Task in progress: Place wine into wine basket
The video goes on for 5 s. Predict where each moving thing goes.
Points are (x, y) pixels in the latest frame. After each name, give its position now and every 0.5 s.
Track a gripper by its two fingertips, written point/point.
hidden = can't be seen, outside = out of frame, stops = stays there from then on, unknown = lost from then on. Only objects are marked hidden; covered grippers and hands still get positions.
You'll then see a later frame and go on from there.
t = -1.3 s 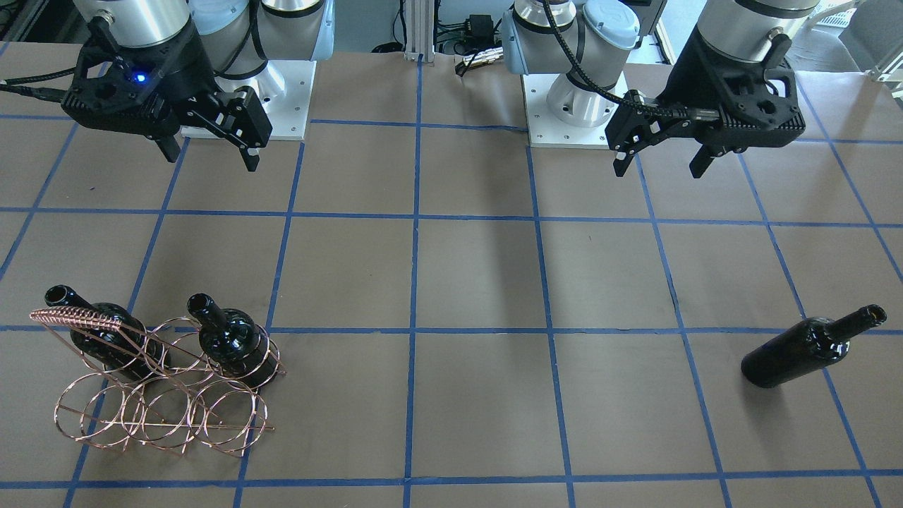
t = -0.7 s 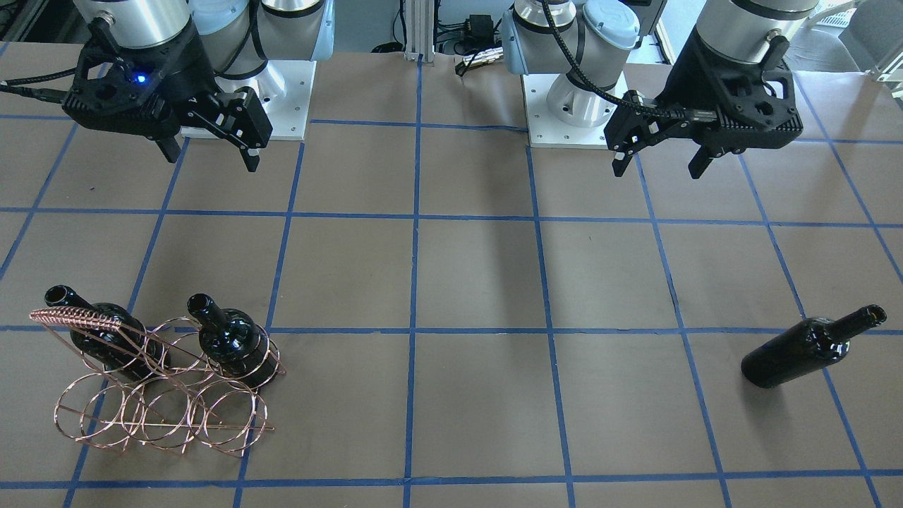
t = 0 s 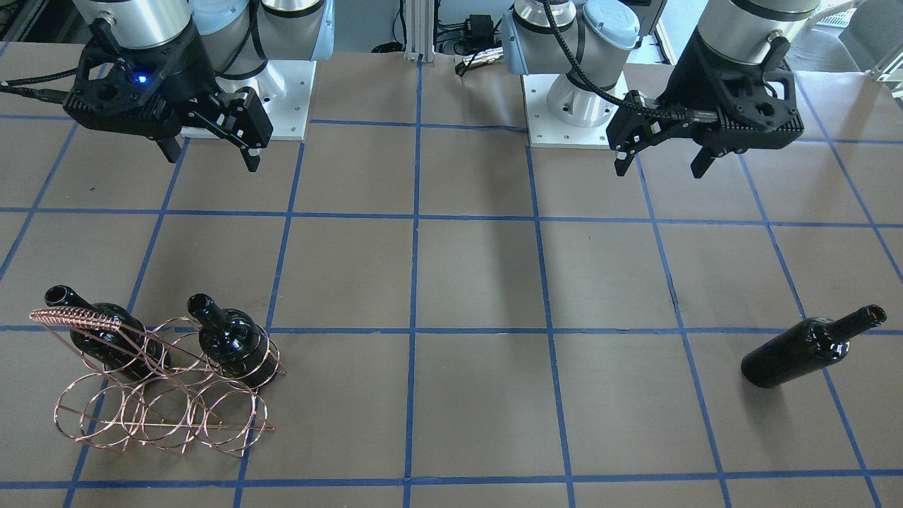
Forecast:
robot's left gripper: (690, 174)/(621, 173) (720, 185)/(650, 182) (852, 223)/(779, 218) outside/(854, 261) outside/(848, 312) (892, 331)/(835, 324) (876, 335)/(831, 330) (871, 338)/(831, 333) (869, 341)/(834, 337) (855, 337)/(836, 335) (856, 333)/(836, 330)

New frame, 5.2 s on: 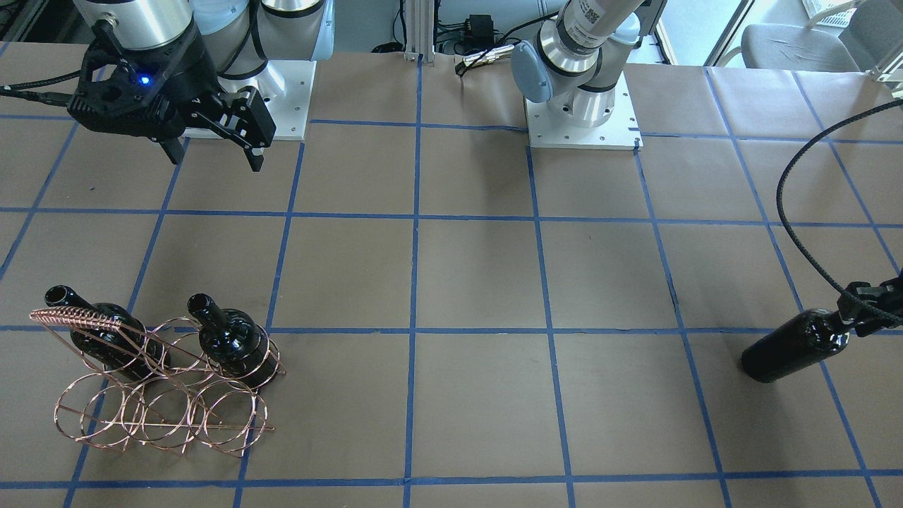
dark wine bottle: (804, 341) (778, 342) (752, 342) (726, 343) stops
robot's left gripper: (856, 331)/(837, 328) (824, 324)/(806, 321) (754, 327)/(751, 327) (754, 329)/(751, 329) (784, 325)/(745, 319) (804, 318)/(742, 310) (794, 315)/(737, 308) (785, 319)/(737, 313) (786, 326)/(743, 321) (771, 325)/(745, 322) (758, 314)/(738, 311)

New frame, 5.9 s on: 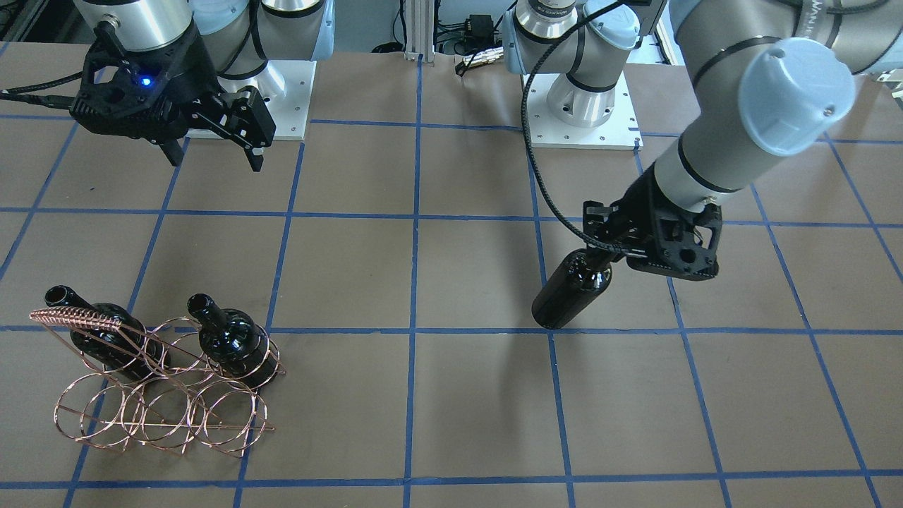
dark wine bottle: (577, 282) (546, 264) (515, 246) (485, 228) (480, 225) stops
robot's left gripper: (611, 255)/(591, 252) (528, 199)/(508, 196) (506, 194)/(487, 190) (502, 197)/(483, 194) (502, 193)/(482, 191) (550, 175)/(489, 170) (692, 196)/(622, 203) (766, 217)/(698, 223) (762, 219)/(695, 224) (750, 218)/(685, 220) (752, 218)/(686, 220)
robot's right gripper: (254, 168)/(179, 162) (254, 168)/(179, 162) (254, 168)/(179, 162) (254, 167)/(179, 162) (253, 167)/(178, 161) (255, 166)/(181, 161) (293, 170)/(220, 163) (445, 171)/(374, 163) (508, 177)/(447, 166) (512, 190)/(457, 180) (501, 192)/(465, 185)

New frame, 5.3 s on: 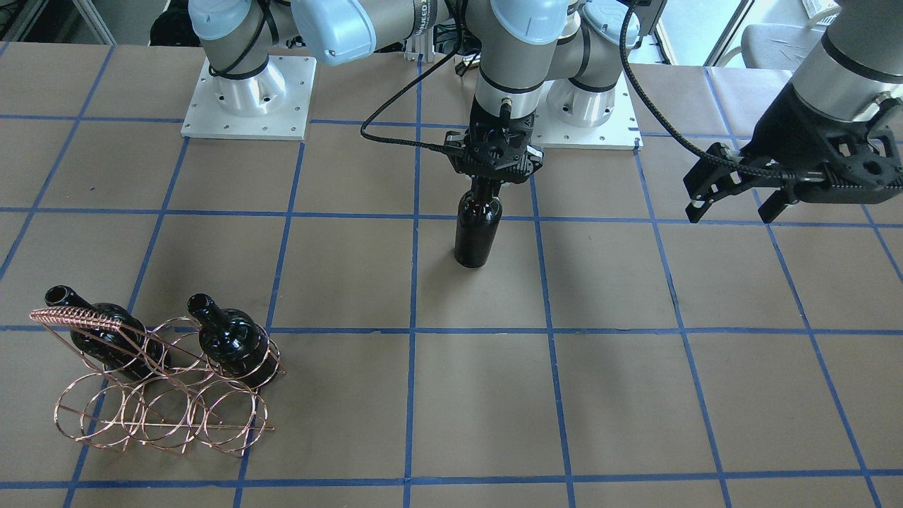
dark wine bottle: (478, 223) (390, 216) (302, 208) (213, 201) (184, 245) (158, 292) (142, 321) (142, 324) (155, 322) stops
robot's left gripper: (759, 218)/(692, 218) (762, 199)/(695, 199) (735, 197)/(666, 194) (662, 195)/(591, 188) (648, 187)/(579, 179) (646, 181)/(577, 172) stops
robot's right gripper: (493, 191)/(474, 187) (481, 180)/(461, 177) (354, 163)/(332, 161) (190, 165)/(165, 164) (119, 218)/(90, 216) (99, 272)/(70, 270) (87, 296)/(58, 295) (84, 297)/(65, 296) (77, 291)/(77, 291) (80, 291)/(80, 291) (100, 283)/(86, 283)

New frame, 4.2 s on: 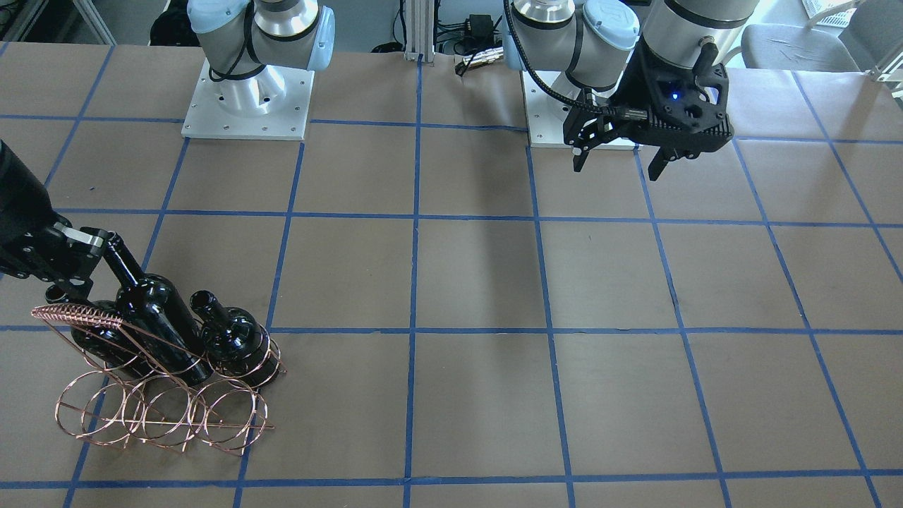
robot's right gripper: (77, 291)/(77, 291) (87, 289)/(84, 289) (116, 278)/(78, 278) (147, 256)/(81, 261) (142, 247)/(84, 252) (128, 248)/(99, 251) (121, 248)/(93, 250) (119, 254)/(91, 256) (116, 265)/(87, 267) (120, 275)/(88, 277) (131, 276)/(85, 280)

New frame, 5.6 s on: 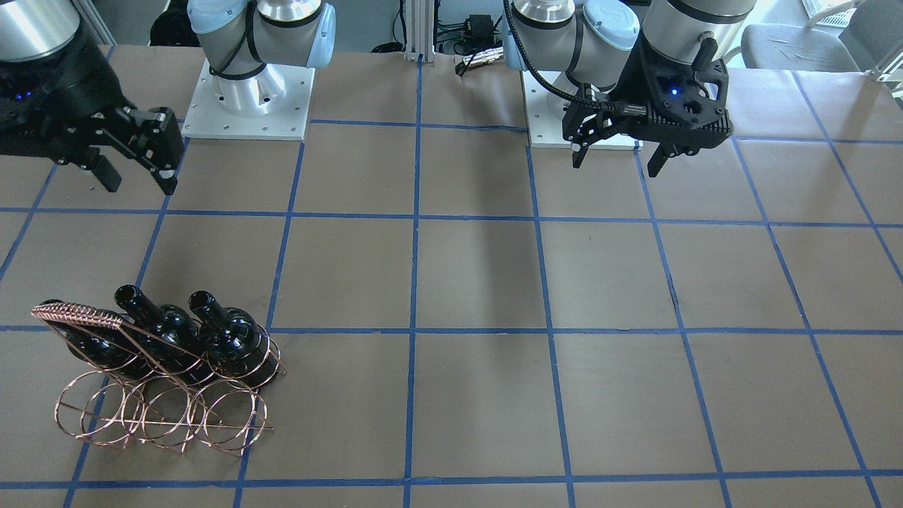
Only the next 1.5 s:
robot's left gripper: (646, 172)/(577, 164) (665, 160)/(594, 154) stops
robot's right gripper: (165, 192)/(112, 189) (230, 135)/(183, 131) (239, 138)/(170, 131) (240, 141)/(164, 133)

